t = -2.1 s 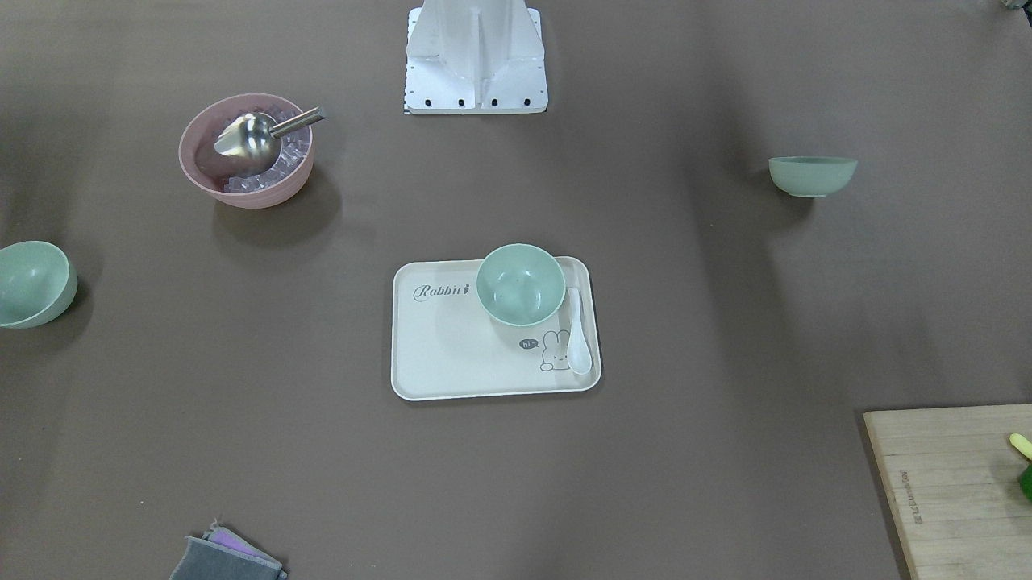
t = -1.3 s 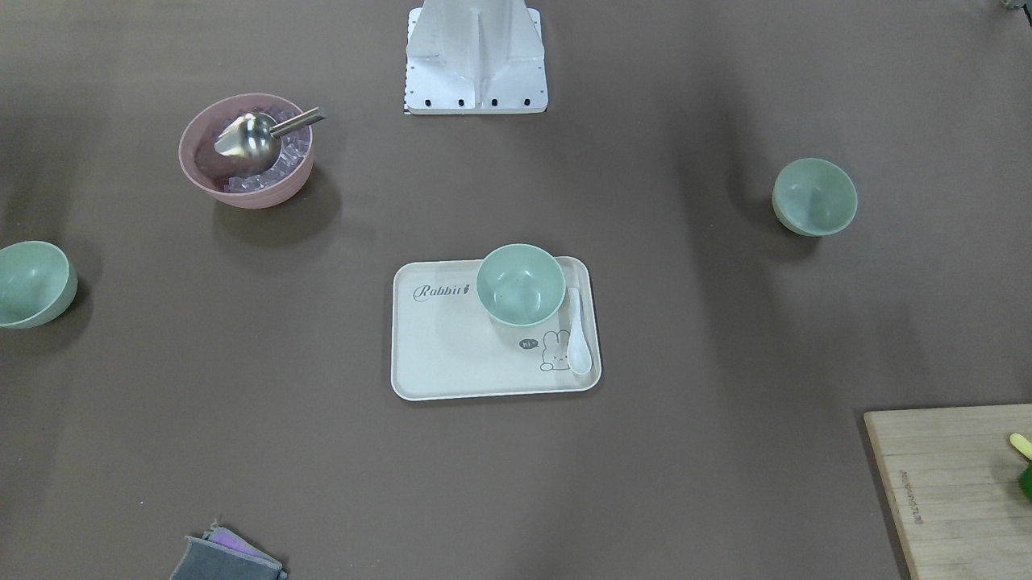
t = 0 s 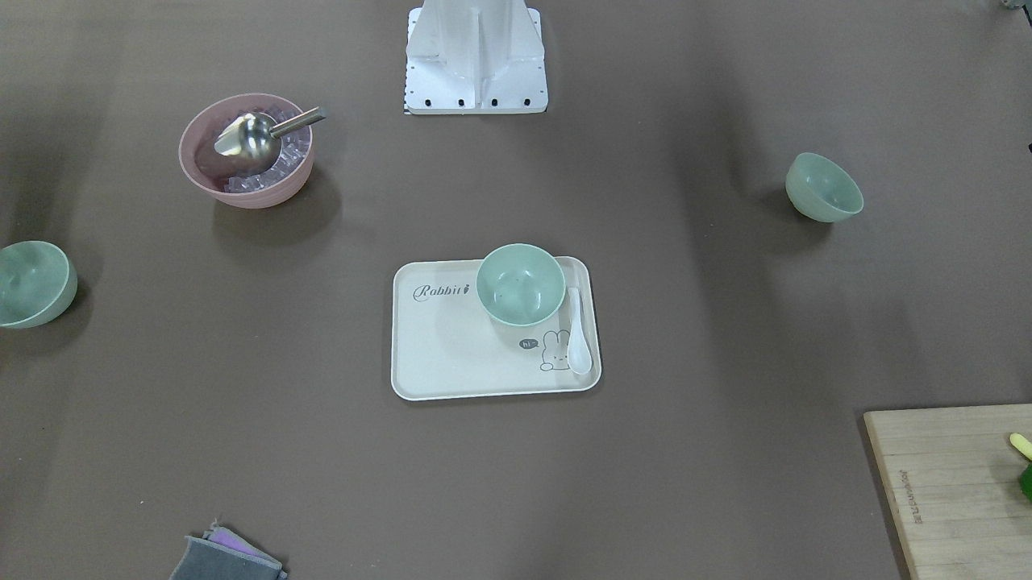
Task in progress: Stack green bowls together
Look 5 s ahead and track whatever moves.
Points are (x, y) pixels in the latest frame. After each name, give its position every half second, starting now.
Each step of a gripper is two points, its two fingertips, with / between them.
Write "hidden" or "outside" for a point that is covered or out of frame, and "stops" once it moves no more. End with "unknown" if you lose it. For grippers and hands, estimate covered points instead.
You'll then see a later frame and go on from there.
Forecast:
green bowl: (31, 285) (47, 298) (184, 296) (332, 278) (480, 261) (514, 269) (522, 280) stops
green bowl: (824, 188) (820, 193) (816, 193) (816, 193) (816, 193) (816, 193) (816, 193) (816, 193) (812, 193) (805, 193) (751, 194)
robot's left gripper: outside outside outside/(1030, 154) outside/(1028, 156) outside/(1026, 156) outside/(1025, 155) outside/(995, 163) (944, 181)/(895, 175) (875, 188)/(832, 182) (846, 195)/(827, 193) (816, 190)/(814, 190)
robot's right gripper: outside (2, 304)/outside (186, 293)/(184, 293) (401, 249)/(399, 249) (460, 245)/(458, 245) (477, 250)/(473, 249) (477, 254)/(438, 242) (305, 262)/(255, 247) (201, 266)/(148, 255) (187, 266)/(135, 254) (172, 268)/(119, 257)

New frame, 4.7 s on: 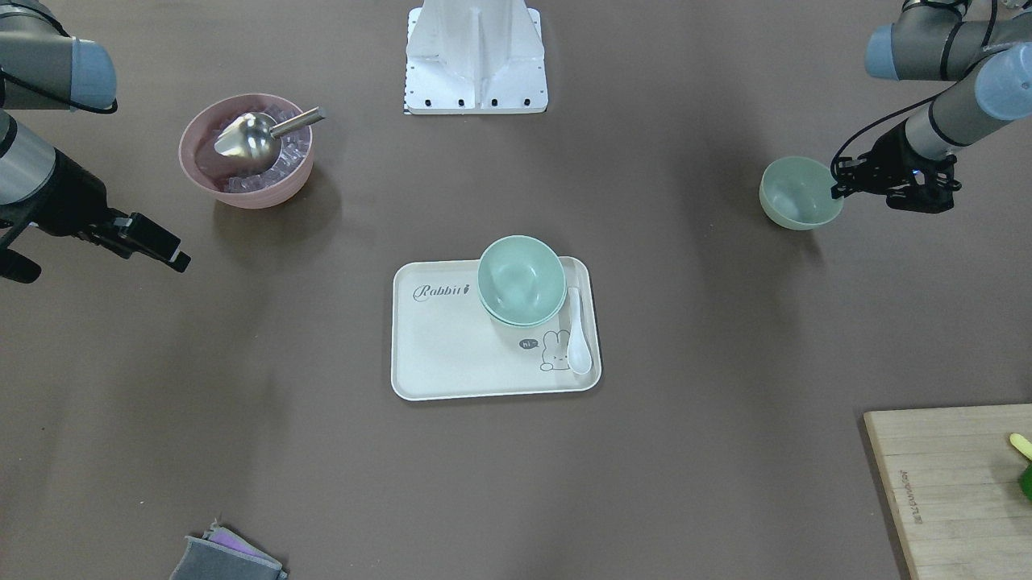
green bowl: (801, 193) (706, 194) (634, 214) (576, 247) (524, 276) stops
robot's left gripper: (835, 194)/(830, 194) (772, 190)/(770, 189) (612, 210)/(610, 211) (569, 242)/(567, 242) (569, 254)/(562, 255) (594, 252)/(551, 256) (749, 234)/(694, 228) (937, 196)/(877, 183) outside/(992, 146) outside/(1015, 144) outside/(1018, 144)
robot's right gripper: (185, 267)/(133, 255) (135, 268)/(80, 260) (47, 273)/outside outside outside outside outside outside outside outside outside

